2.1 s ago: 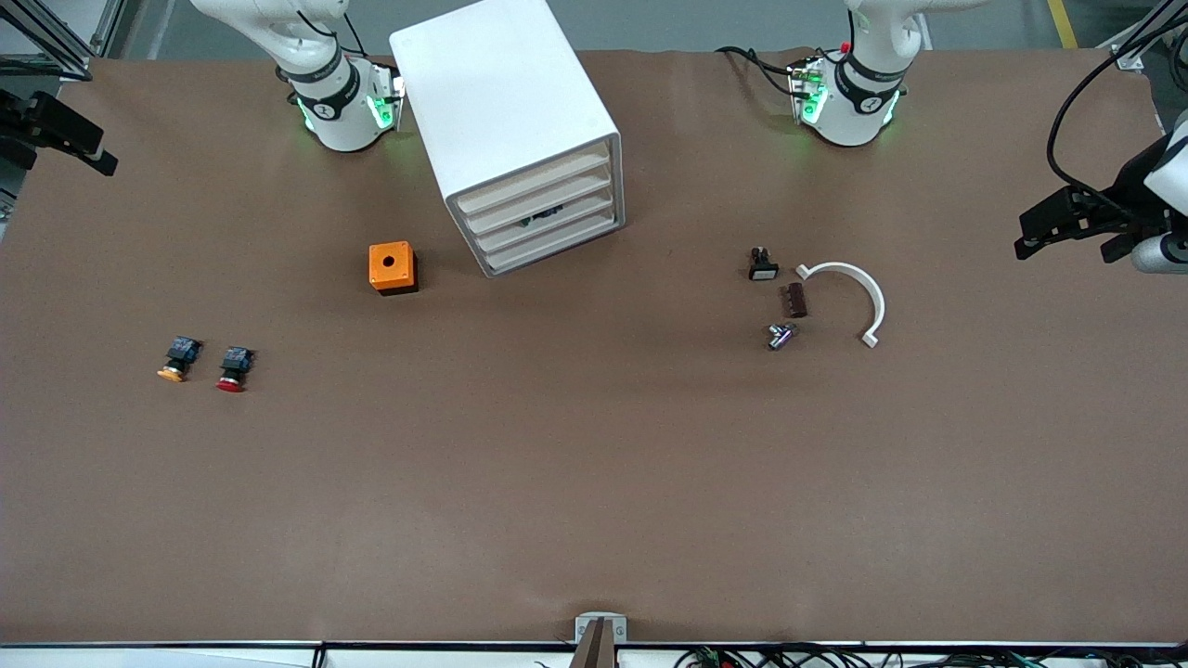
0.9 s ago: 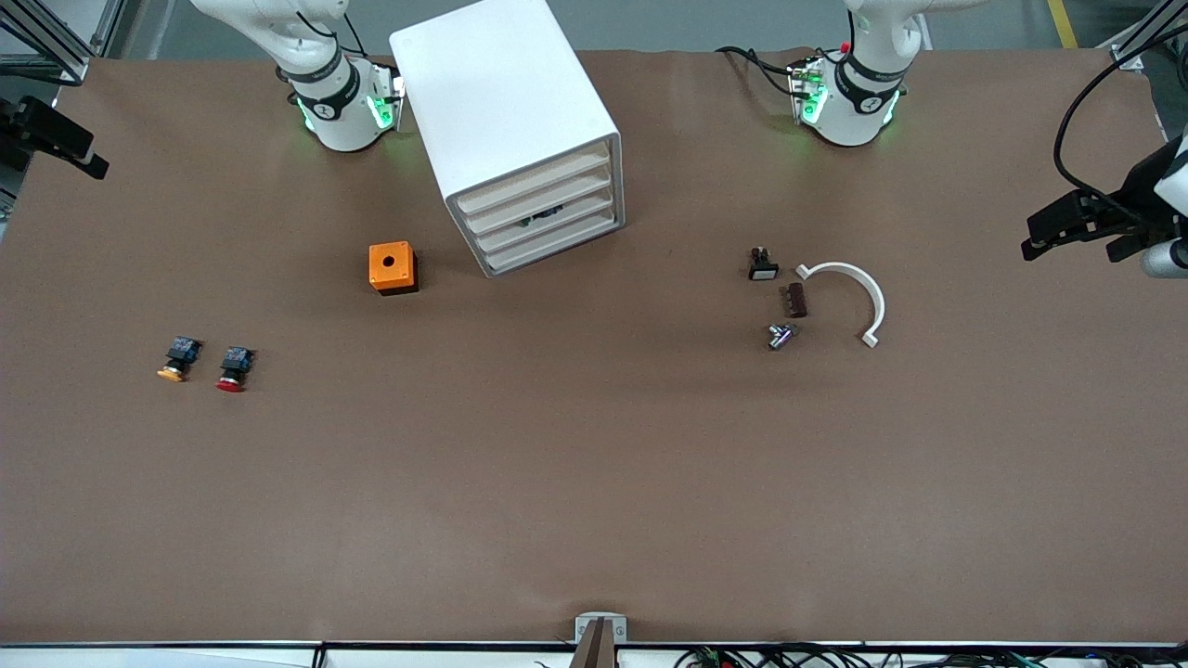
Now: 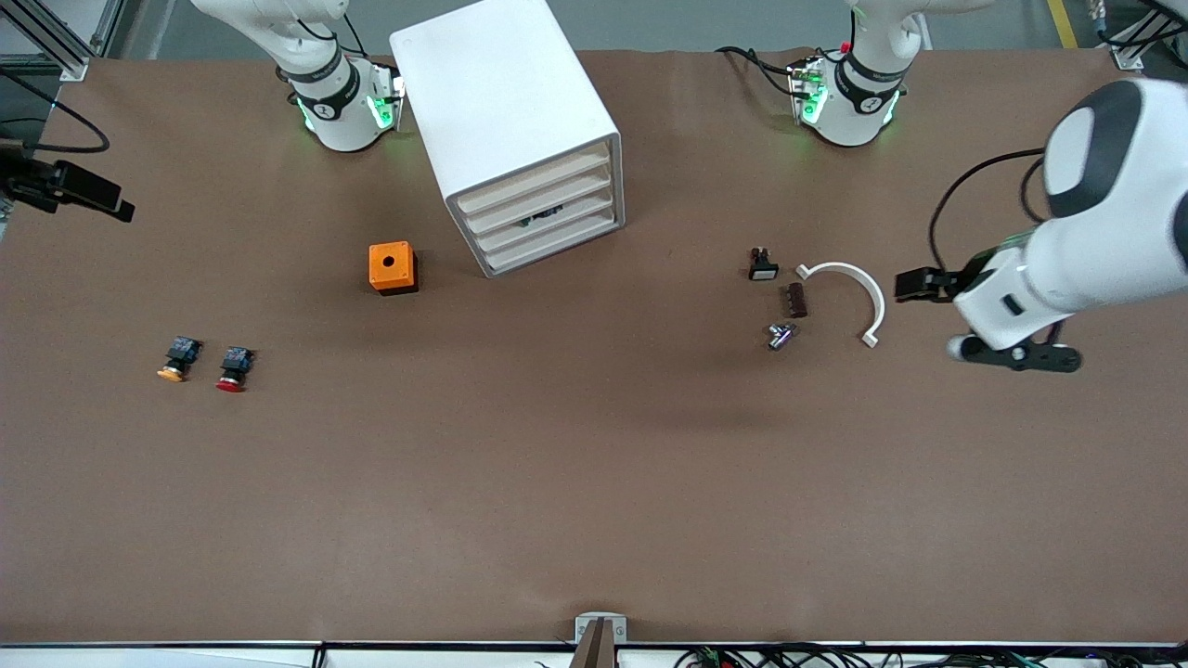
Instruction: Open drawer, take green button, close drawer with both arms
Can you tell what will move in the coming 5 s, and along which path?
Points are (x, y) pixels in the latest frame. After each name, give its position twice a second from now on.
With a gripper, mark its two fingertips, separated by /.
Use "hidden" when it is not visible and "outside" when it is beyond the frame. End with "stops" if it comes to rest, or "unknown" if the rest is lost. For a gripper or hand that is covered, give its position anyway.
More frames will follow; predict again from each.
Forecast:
robot's left gripper: (899, 296)/(965, 303) (801, 299)/(862, 300) (750, 318)/(806, 306) (701, 335)/(747, 309) (664, 328)/(699, 291) (637, 325)/(651, 278) (612, 309)/(616, 264) (597, 272)/(599, 232) (595, 251)/(597, 219) (589, 224)/(592, 199) (587, 203)/(589, 185)
robot's right gripper: (61, 207)/(130, 215) (60, 242)/(126, 255) outside/(61, 276) outside/(32, 290) (32, 311)/(85, 323) (72, 342)/(120, 353) (117, 351)/(160, 362) (146, 354)/(186, 367) (170, 356)/(209, 371) (191, 360)/(229, 376) (197, 359)/(235, 376)

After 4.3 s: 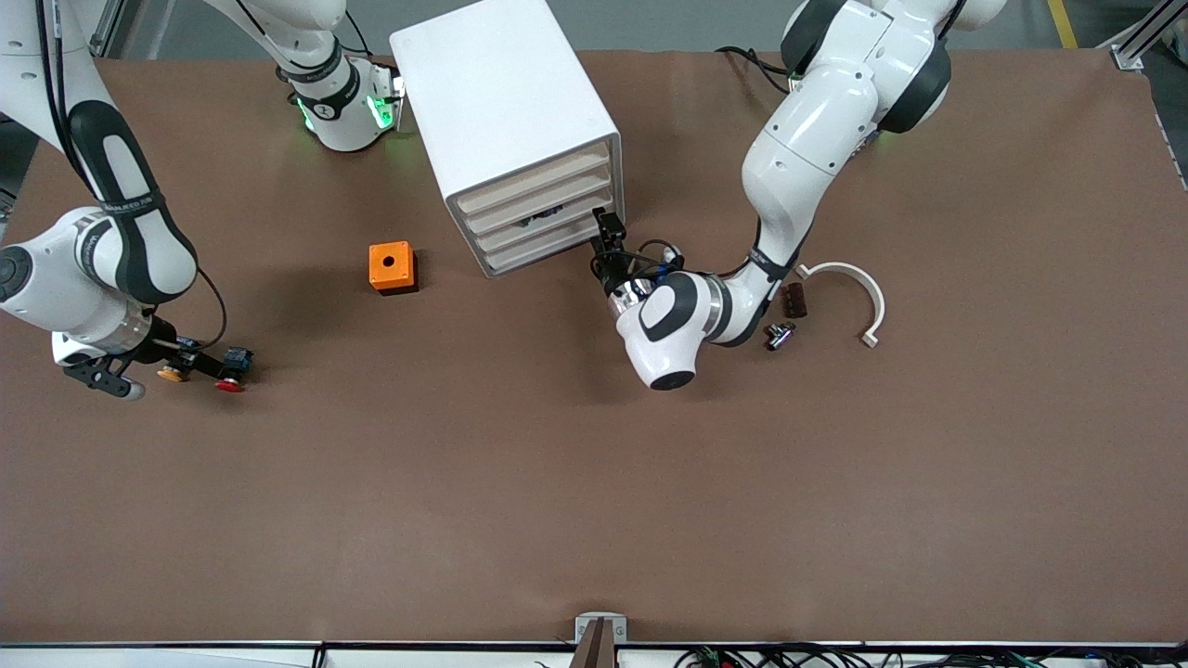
white drawer: (535, 202) (535, 202) (535, 202) (535, 204) (541, 215) (546, 226) (551, 234) stops
green push button: (544, 217) (544, 217) (544, 217) (545, 219) (550, 234) (556, 249) (560, 258) stops
robot's left gripper: (593, 235)/(595, 208) (586, 209)/(589, 185) (586, 198)/(587, 188) (588, 198)/(588, 192) (592, 212)/(592, 206) (599, 240)/(599, 233) (607, 260)/(608, 252) (606, 276)/(607, 254) (598, 287)/(601, 253) (593, 310)/(604, 269) (614, 353)/(635, 307)
robot's right gripper: (183, 358)/(221, 374) (197, 360)/(235, 376) (195, 359)/(233, 375) (177, 356)/(217, 369) (158, 346)/(199, 357) (146, 340)/(187, 350) (149, 339)/(191, 349) (172, 344)/(212, 356) (203, 350)/(241, 365) (206, 350)/(244, 366) (227, 339)/(264, 360)

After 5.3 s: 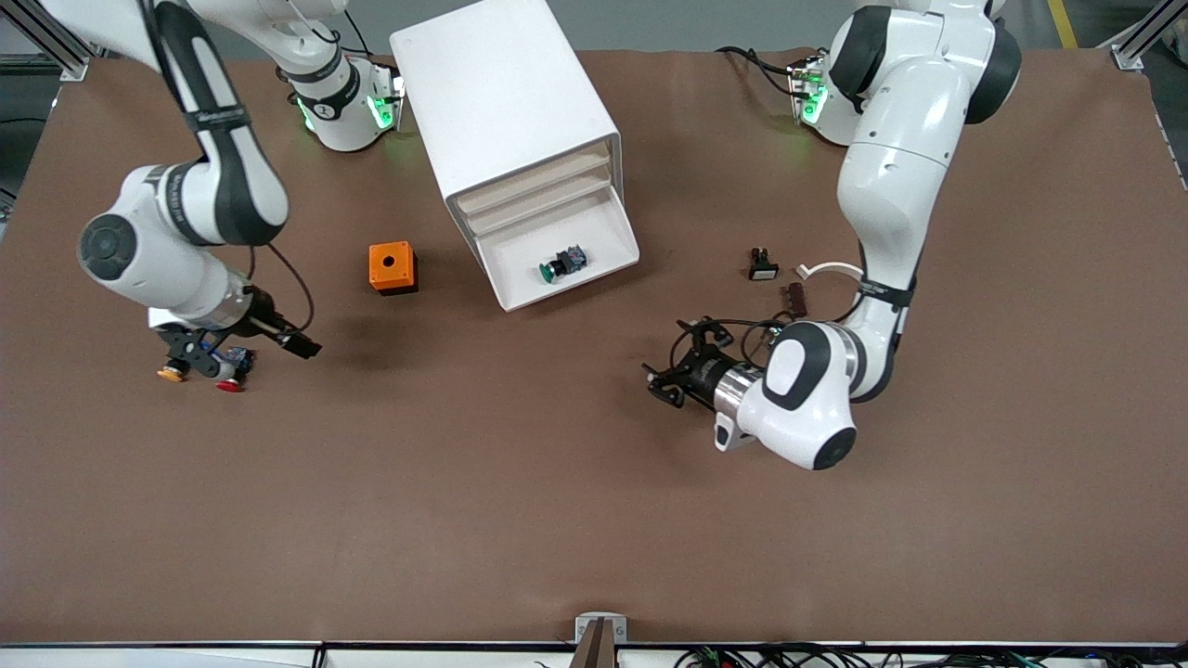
green push button: (562, 263) (562, 263) (562, 263) (562, 263) (562, 263) (562, 263) (562, 263) (562, 265) (561, 270) (507, 320) (376, 380)
robot's left gripper: (646, 365)/(678, 325) (746, 403)/(785, 375) (818, 405)/(869, 388) (927, 403)/(979, 389) (976, 391)/(1033, 376) (1012, 384)/(1077, 376) (1055, 367)/(1129, 374) (1040, 300)/(1115, 311) (999, 237)/(1076, 246) stops
robot's right gripper: (279, 321)/(314, 349) (402, 288)/(432, 327) (500, 235)/(528, 276) (540, 233)/(568, 272) (557, 239)/(584, 278) (555, 246)/(584, 283) (555, 244)/(585, 280) (557, 249)/(579, 276) (565, 257)/(578, 274) (512, 300)/(527, 318) (375, 359)/(394, 374)

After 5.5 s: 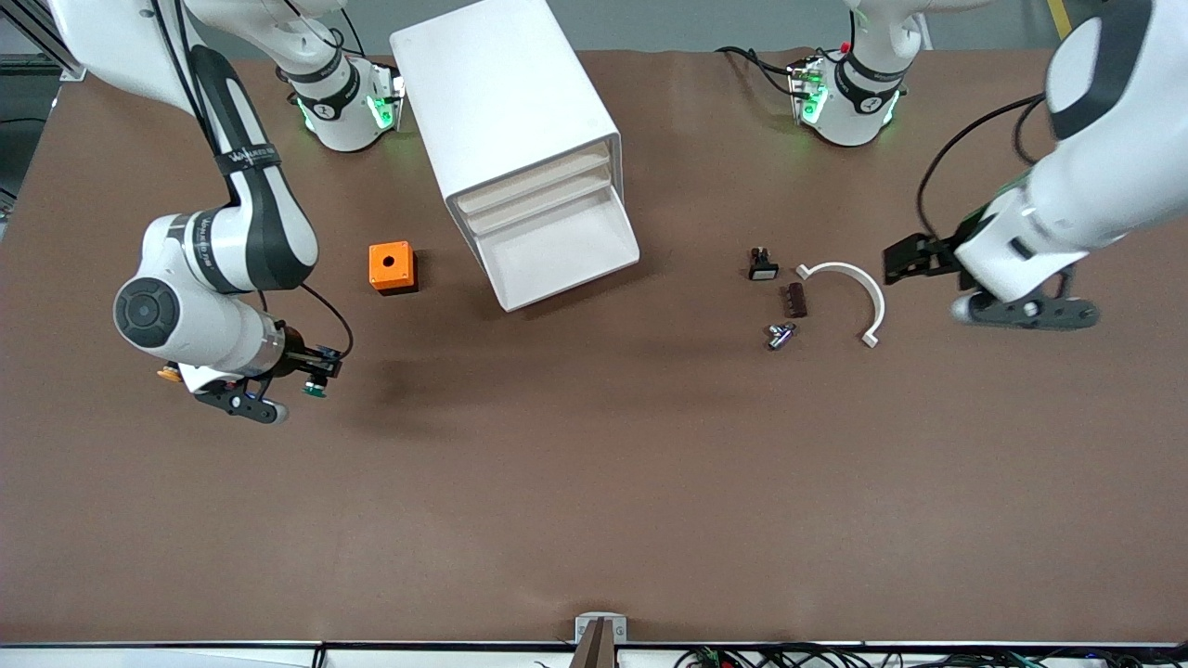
white drawer: (553, 239) (553, 239) (553, 239) (553, 239) (553, 239) (553, 239) (553, 239) (552, 238) (547, 226) (538, 208) (535, 202)
green push button: (317, 379) (278, 375) (273, 376) (287, 371) stops
robot's left gripper: (889, 278)/(958, 282) (767, 313)/(828, 308) (690, 323)/(745, 308) (649, 324)/(700, 307) (622, 316)/(672, 302) (600, 310)/(649, 297) (581, 314)/(628, 299) (566, 298)/(612, 283) (558, 286)/(602, 271) (538, 268)/(580, 248) (527, 255)/(567, 232)
robot's right gripper: (314, 362)/(335, 368) (274, 362)/(294, 367) (268, 365)/(288, 369) (279, 362)/(299, 365) (254, 362)/(299, 372) (216, 357)/(266, 369) (130, 324)/(192, 337) (60, 284)/(131, 295) (26, 270)/(101, 281) (23, 249)/(94, 260) outside/(66, 212)

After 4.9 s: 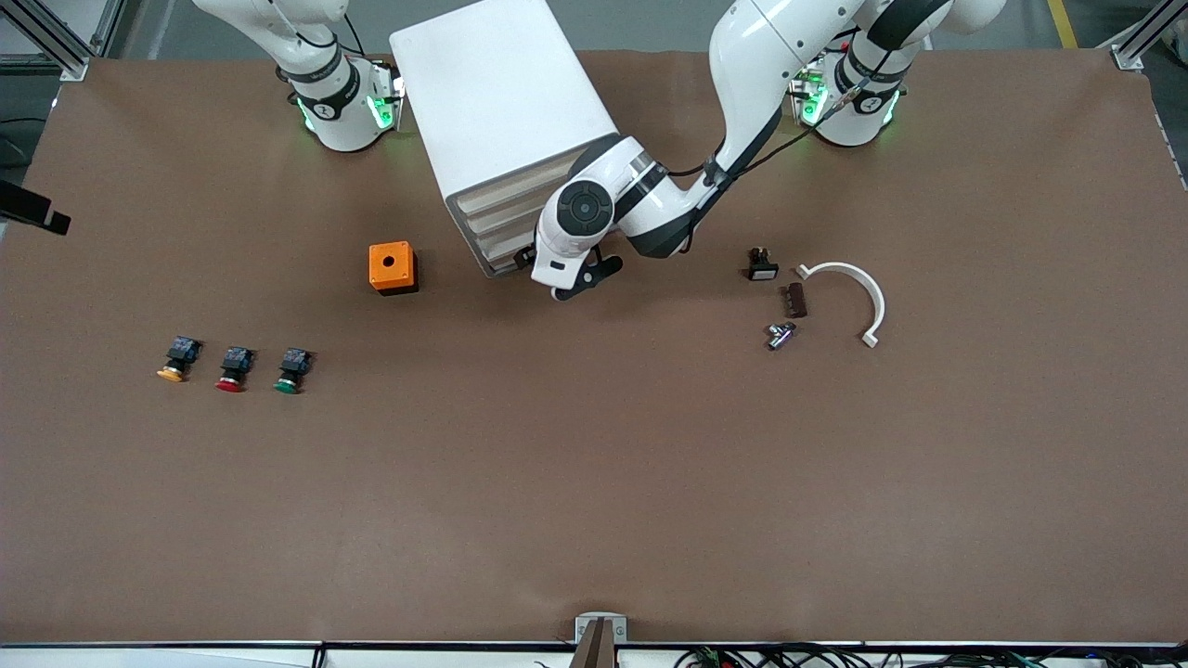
robot's left gripper: (529, 257)/(569, 235) (523, 250)/(564, 227) (522, 251)/(562, 227) (525, 287)/(567, 263) (568, 306)/(613, 275) (640, 284)/(693, 256) (747, 251)/(809, 234) (858, 228)/(924, 223) (913, 240)/(983, 238) (951, 256)/(1027, 257) (963, 256)/(1040, 260)
robot's right gripper: outside/(65, 225) (7, 177)/(81, 186) (25, 171)/(99, 178) (13, 171)/(90, 176) (11, 171)/(88, 174) (17, 171)/(94, 173) (32, 172)/(108, 175) stops

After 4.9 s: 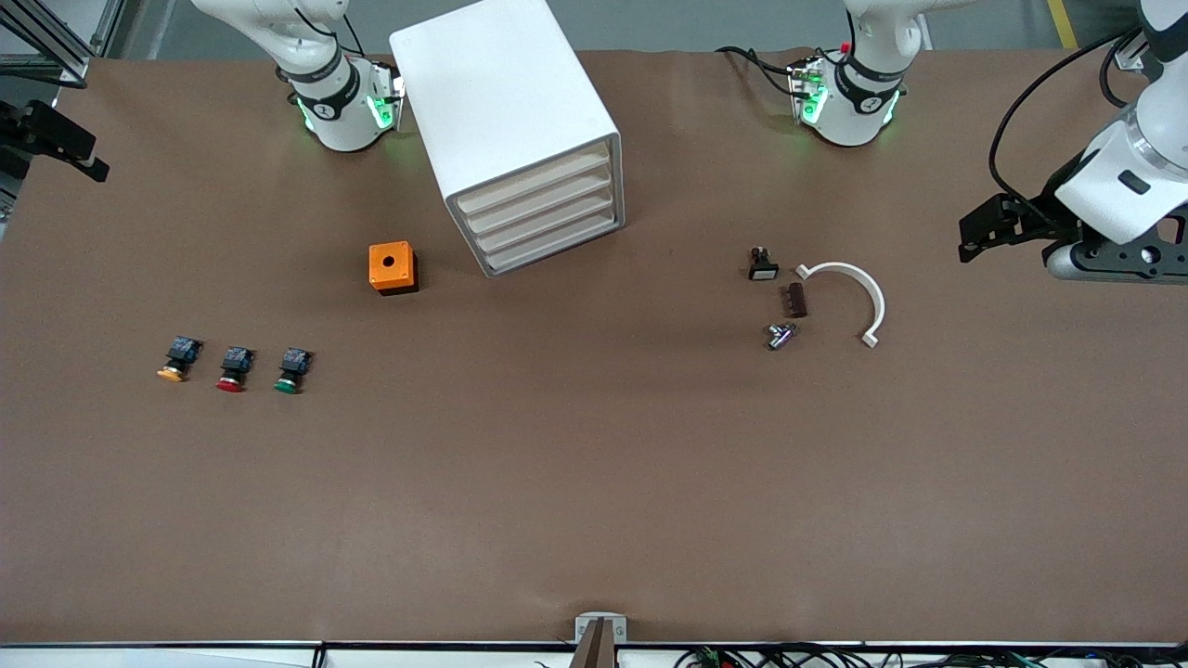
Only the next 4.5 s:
robot's left gripper: (964, 256)/(1041, 260) (965, 263)/(1041, 266) (963, 263)/(1041, 267) (970, 265)/(1048, 268) (973, 265)/(1051, 268) (977, 268)/(1055, 270) (985, 269)/(1064, 271) (1004, 271)/(1083, 270) (1004, 261)/(1082, 260) (1003, 262)/(1082, 260)

